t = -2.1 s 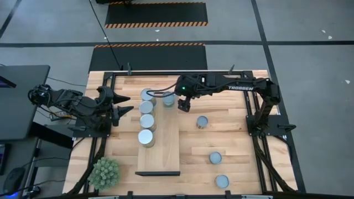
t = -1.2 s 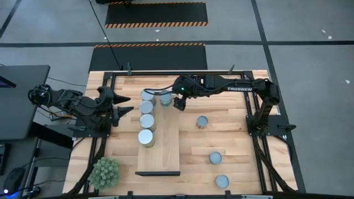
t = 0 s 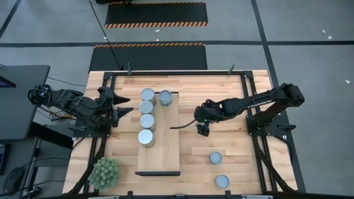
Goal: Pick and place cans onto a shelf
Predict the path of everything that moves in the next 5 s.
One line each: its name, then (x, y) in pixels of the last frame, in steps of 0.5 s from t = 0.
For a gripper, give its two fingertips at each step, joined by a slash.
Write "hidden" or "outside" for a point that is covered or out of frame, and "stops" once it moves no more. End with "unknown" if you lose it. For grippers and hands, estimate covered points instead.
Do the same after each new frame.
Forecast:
short can with orange label: (202, 122) (202, 122) (202, 122) (202, 122) (202, 122) (198, 120) (187, 116) (177, 113) (170, 114) stops
robot's right gripper: (196, 125)/(200, 113) (199, 126)/(202, 113) (199, 127)/(201, 113) (200, 128)/(203, 115) (200, 128)/(202, 116) (198, 125)/(199, 115) (189, 118)/(190, 107) (172, 119)/(173, 108) (166, 120)/(167, 109) stops

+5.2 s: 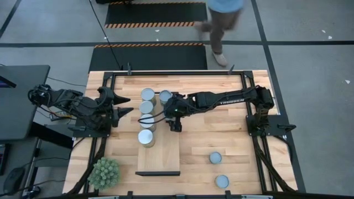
robot's right gripper: (167, 122)/(168, 109) (164, 121)/(166, 106) (165, 117)/(167, 102) (177, 133)/(176, 119) (175, 136)/(175, 122) (171, 130)/(172, 117) (180, 139)/(181, 125) (201, 169)/(199, 154) (219, 189)/(214, 174) (223, 191)/(215, 177) (225, 189)/(217, 176)

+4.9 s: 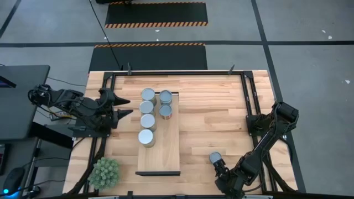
short can with silver lid: hidden hidden hidden hidden hidden (189, 127) (183, 126) (173, 124) (170, 125) stops
robot's right gripper: (224, 191)/(216, 177) (226, 187)/(218, 174) (225, 185)/(217, 172) (219, 180)/(214, 169) (206, 164)/(206, 152) (194, 140)/(195, 128) (183, 128)/(185, 116) (172, 129)/(175, 118) (169, 130)/(171, 119) (167, 132)/(169, 121) (167, 133)/(169, 121)

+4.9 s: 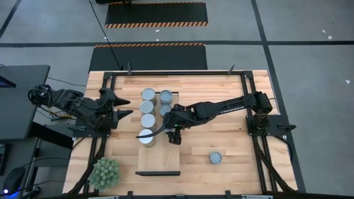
robot's left gripper: (131, 102)/(133, 111) (131, 102)/(133, 111) (131, 102)/(133, 111) (130, 103)/(133, 111) (130, 103)/(133, 111) (130, 103)/(133, 111) (130, 103)/(133, 111) (131, 104)/(133, 112) (131, 110)/(132, 118) (132, 112)/(133, 119) (132, 106)/(134, 112)
robot's right gripper: (167, 133)/(169, 121) (167, 133)/(169, 120) (167, 131)/(169, 117) (175, 137)/(176, 123) (175, 138)/(177, 127) (171, 137)/(173, 127) (168, 142)/(170, 132) (167, 137)/(169, 127) (185, 145)/(187, 135) (201, 150)/(202, 139) (211, 156)/(211, 145)

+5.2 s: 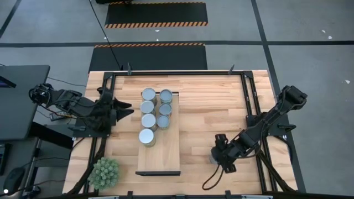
short can with teal label: (215, 158) (215, 158) (215, 158) (215, 157) (206, 150) (193, 141) (184, 138) (173, 133) (168, 139) stops
robot's right gripper: (217, 163)/(214, 150) (217, 167)/(210, 152) (219, 164)/(214, 150) (217, 163)/(212, 151) (209, 156)/(206, 145) (194, 146)/(194, 134) (184, 144)/(184, 132) (174, 140)/(173, 127) (168, 145)/(168, 133) stops

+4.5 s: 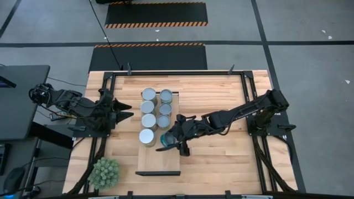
robot's right gripper: (168, 145)/(168, 133) (170, 145)/(170, 133) (169, 143)/(169, 131) (168, 144)/(168, 132) (169, 144)/(169, 132) (170, 145)/(169, 131) (170, 146)/(169, 132) (179, 142)/(178, 128) (180, 141)/(180, 127) (177, 139)/(178, 126) (176, 142)/(176, 129)

